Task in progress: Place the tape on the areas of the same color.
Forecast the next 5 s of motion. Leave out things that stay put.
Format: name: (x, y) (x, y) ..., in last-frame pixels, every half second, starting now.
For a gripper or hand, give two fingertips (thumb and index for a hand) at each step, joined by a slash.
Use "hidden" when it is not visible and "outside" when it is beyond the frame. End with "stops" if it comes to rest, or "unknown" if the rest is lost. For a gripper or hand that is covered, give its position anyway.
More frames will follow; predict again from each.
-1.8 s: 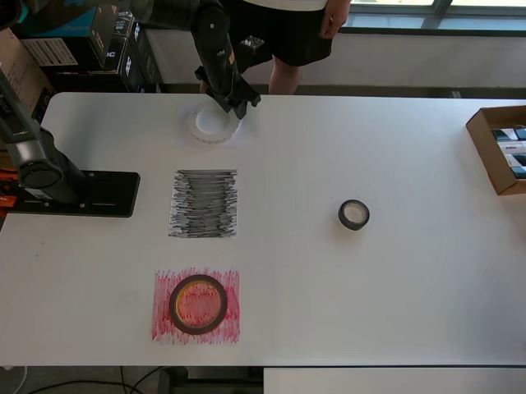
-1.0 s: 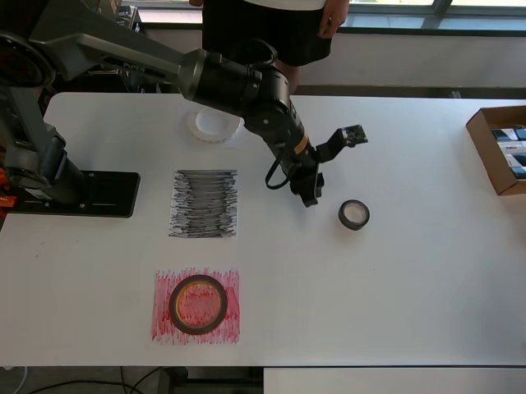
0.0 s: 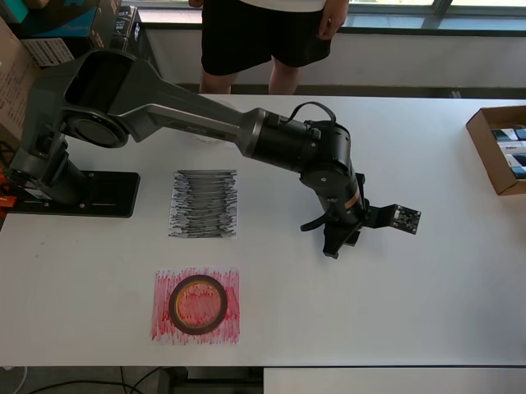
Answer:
small black tape roll: hidden hidden hidden (353, 215) (353, 216) (352, 220) (351, 221) (343, 216) (315, 206) (271, 199) (239, 194)
robot's right gripper: (354, 225)/(352, 236) (353, 216)/(350, 226) (362, 215)/(357, 225) (361, 211)/(357, 220) (354, 217)/(350, 226) (352, 224)/(348, 234) (353, 226)/(351, 229) (349, 230)/(349, 233) (306, 227)/(306, 231) (257, 222)/(258, 225) (241, 195)/(243, 197)

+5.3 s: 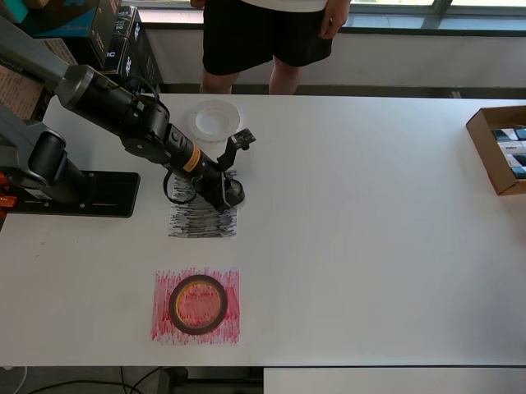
small black tape roll: (230, 193) (226, 189) (222, 191) (215, 195) (205, 196) stops
robot's right gripper: (234, 197)/(235, 199) (231, 193)/(232, 195) (226, 195)/(228, 197) (220, 198)/(221, 201) (209, 199)/(210, 201) (206, 193)/(209, 199) (209, 192)/(213, 201) (241, 160)/(244, 168) (201, 73)/(202, 74) (134, 72)/(134, 72) (118, 97)/(118, 97)

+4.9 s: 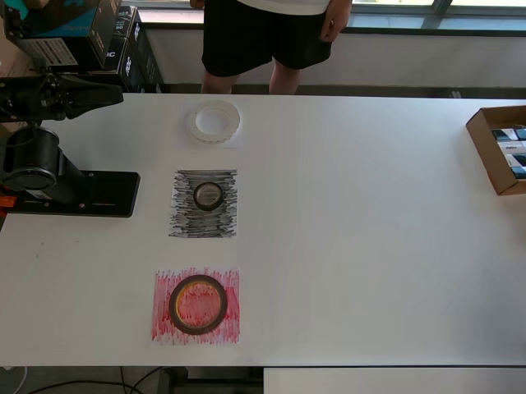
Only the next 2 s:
hand on the left: (202, 8)/(197, 9) outside (143, 41)/(140, 46) (121, 65)/(116, 73) (115, 69)/(109, 78)
hand on the right: (321, 37)/(326, 42) (307, 40)/(312, 45) (283, 36)/(288, 41) (259, 28)/(265, 33) outside
robot's right gripper: (120, 94)/(120, 94) (130, 107)/(130, 107) (137, 114)/(137, 114) (138, 115)/(138, 115) (143, 131)/(143, 131)

